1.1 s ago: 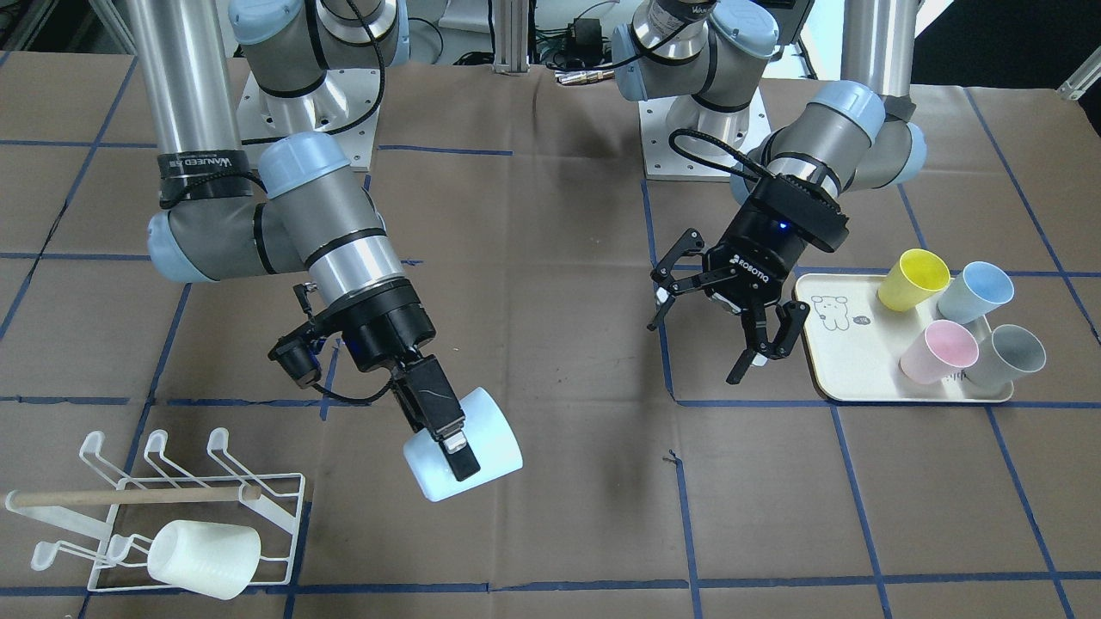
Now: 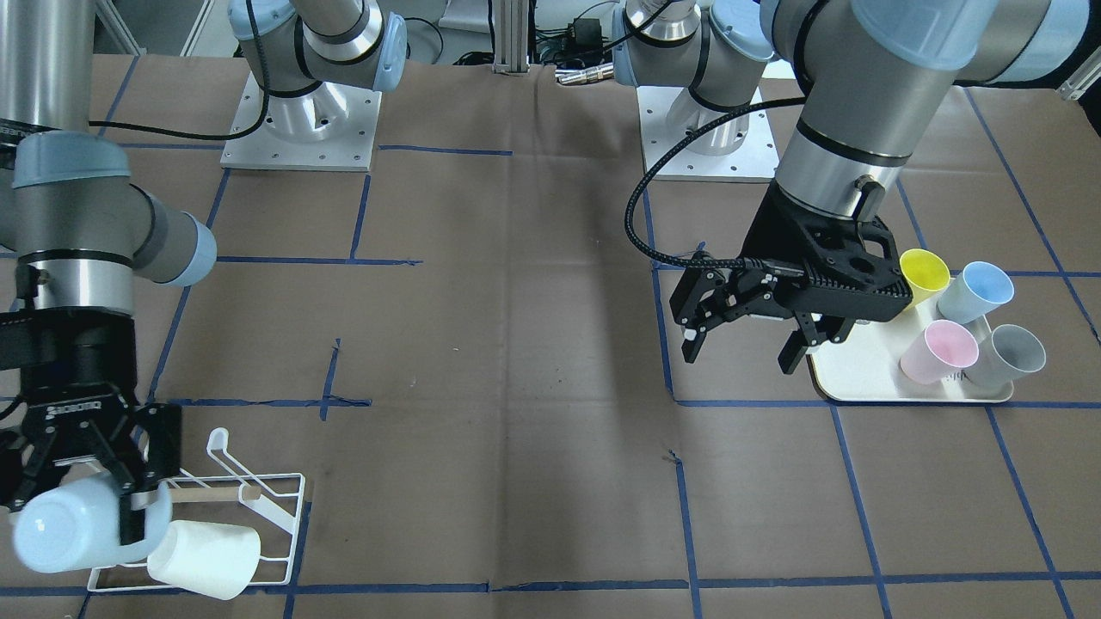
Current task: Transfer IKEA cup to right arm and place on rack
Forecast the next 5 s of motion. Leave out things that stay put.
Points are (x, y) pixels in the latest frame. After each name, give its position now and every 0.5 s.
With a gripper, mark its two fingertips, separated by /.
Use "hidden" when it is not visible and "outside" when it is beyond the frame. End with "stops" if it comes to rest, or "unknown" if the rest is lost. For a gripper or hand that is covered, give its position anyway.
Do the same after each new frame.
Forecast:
light blue cup: (88, 524) (16, 529) (10, 536) (13, 542) (18, 547) (26, 550) (34, 554) (55, 558) (76, 562) stops
robot's left gripper: (780, 368)/(692, 358) (800, 279)/(717, 278) (796, 275)/(716, 275) (787, 274)/(707, 273) (793, 277)/(712, 275) stops
robot's right gripper: (141, 540)/(61, 554) (1, 552)/outside outside (16, 571)/outside (27, 571)/outside (43, 577)/outside (58, 574)/outside (71, 564)/outside (36, 554)/outside (38, 500)/outside (134, 432)/(45, 438)

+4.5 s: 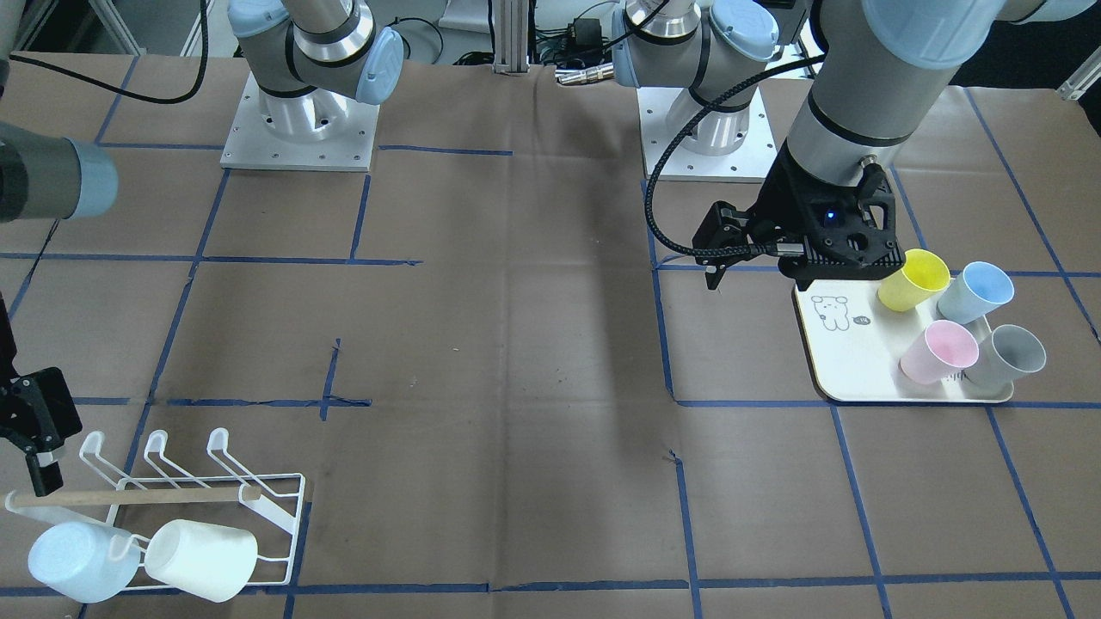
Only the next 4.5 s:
robot's right gripper: (44, 495)/outside (142, 425)/(54, 431) (224, 308)/(144, 315) (243, 243)/(160, 242) (316, 216)/(236, 211) (332, 188)/(253, 185) (352, 193)/(270, 193) (344, 200)/(260, 198) stops

